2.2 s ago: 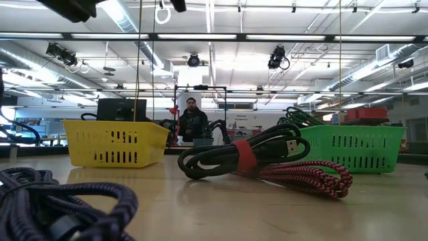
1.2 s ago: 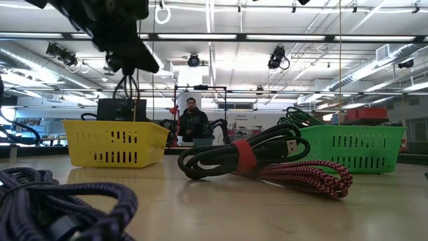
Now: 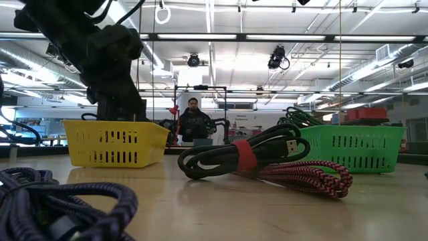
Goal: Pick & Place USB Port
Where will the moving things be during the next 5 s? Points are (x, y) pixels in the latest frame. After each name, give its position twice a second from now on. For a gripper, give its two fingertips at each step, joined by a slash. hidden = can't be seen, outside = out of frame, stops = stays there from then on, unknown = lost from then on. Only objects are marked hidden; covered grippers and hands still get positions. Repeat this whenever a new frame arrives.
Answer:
thin black cable: (115, 141) (113, 147) stops
black cable with red strap: (244, 153) (244, 153) (244, 153) (244, 153) (244, 153) (244, 153) (243, 151) (241, 122) (234, 70) hidden hidden
pink braided cable: (293, 177) (293, 177) (293, 177) (293, 177) (293, 177) (293, 177) (288, 177) (282, 176) stops
robot's left gripper: (142, 113)/(144, 110) (149, 103)/(153, 102) (149, 104)/(153, 103) (156, 98)/(157, 96) (164, 83)/(163, 79) (164, 83)/(163, 79) (164, 83)/(163, 79) (164, 83)/(163, 79) (168, 77)/(167, 72) (189, 21)/(188, 13) outside
robot's right gripper: outside outside outside (275, 38)/(272, 48) (265, 112)/(264, 115) (278, 137)/(275, 136) (287, 154)/(286, 154) (293, 154)/(292, 154) (272, 49)/(272, 50) outside outside

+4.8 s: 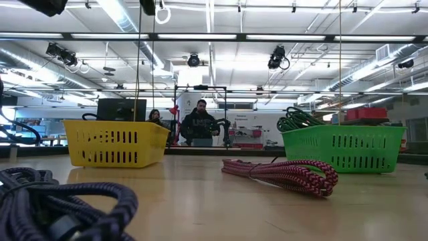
robot's left gripper: outside outside outside outside outside outside outside outside outside outside (166, 13)/(166, 13)
robot's right gripper: outside outside outside outside outside outside outside outside outside (214, 4)/(219, 14) (243, 34)/(247, 41)

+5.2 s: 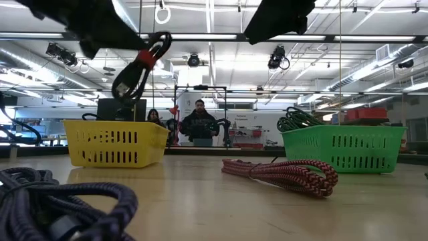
black cable with red strap: (141, 69) (134, 94) (126, 118) (124, 123) stops
pink braided cable: (282, 176) (282, 176) (282, 176) (282, 176) (282, 176) (282, 176) (282, 176) (280, 176) (264, 176) stops
robot's left gripper: (147, 46)/(147, 46) (127, 84)/(127, 84) (126, 105)/(127, 104) (134, 95)/(137, 93) (142, 57)/(141, 52) stops
robot's right gripper: (246, 37)/(250, 42) (248, 33)/(251, 38) (248, 32)/(251, 37) (248, 35)/(250, 41) (276, 62)/(275, 72) (304, 127)/(300, 135) (306, 144)/(304, 147) (294, 145)/(295, 149) (274, 170)/(279, 173) (271, 176)/(276, 179) (280, 174)/(284, 177)

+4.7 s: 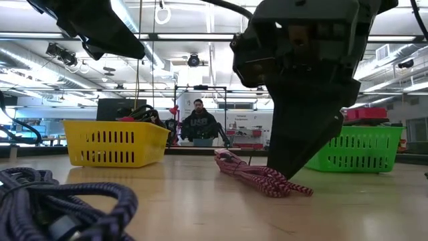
pink braided cable: (261, 175) (266, 175) (265, 175) (256, 173) (255, 173) (254, 173) (254, 173) (254, 173) (251, 173) (253, 173) (231, 172)
robot's right gripper: (274, 179)/(279, 182) (287, 180)/(291, 182) (284, 181)/(288, 183) (257, 151)/(263, 157) (261, 156)/(267, 162) (275, 180)/(276, 182) (266, 140)/(266, 140) (264, 134)/(268, 143) (245, 158)/(254, 170) (255, 174)/(263, 180) (263, 187)/(264, 188)

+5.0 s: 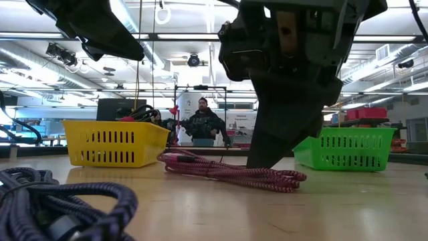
pink braided cable: (231, 172) (217, 148) (223, 159) (230, 169) (231, 169) (228, 162) (256, 105) (307, 73) (341, 99) (346, 117) (342, 120)
robot's right gripper: (263, 187)/(264, 188) (255, 128)/(255, 128) (276, 113)/(276, 113) (286, 147)/(289, 154) (282, 164)/(286, 174) (273, 185)/(274, 186) (278, 92)/(278, 92) (336, 74)/(336, 74) (369, 100)/(369, 100) (356, 119)/(356, 119) (355, 125)/(356, 125)

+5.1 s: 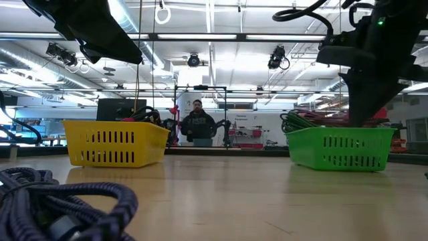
pink braided cable: (341, 120) (343, 135) (343, 137) (383, 137) (383, 137) (379, 137) (373, 138) (368, 138) stops
green plastic basket: (340, 149) (340, 149) (340, 149) (380, 150) (380, 150) (376, 150) (370, 150) (366, 149) stops
green braided cable: (307, 127) (307, 127) (307, 127) (336, 124) (336, 124) (330, 124) (324, 124) (320, 124) stops
robot's right gripper: (354, 125)/(356, 125) (351, 125)/(361, 125) (363, 128)/(367, 127) (418, 114)/(415, 118) (419, 89)/(417, 95) outside outside outside outside outside outside

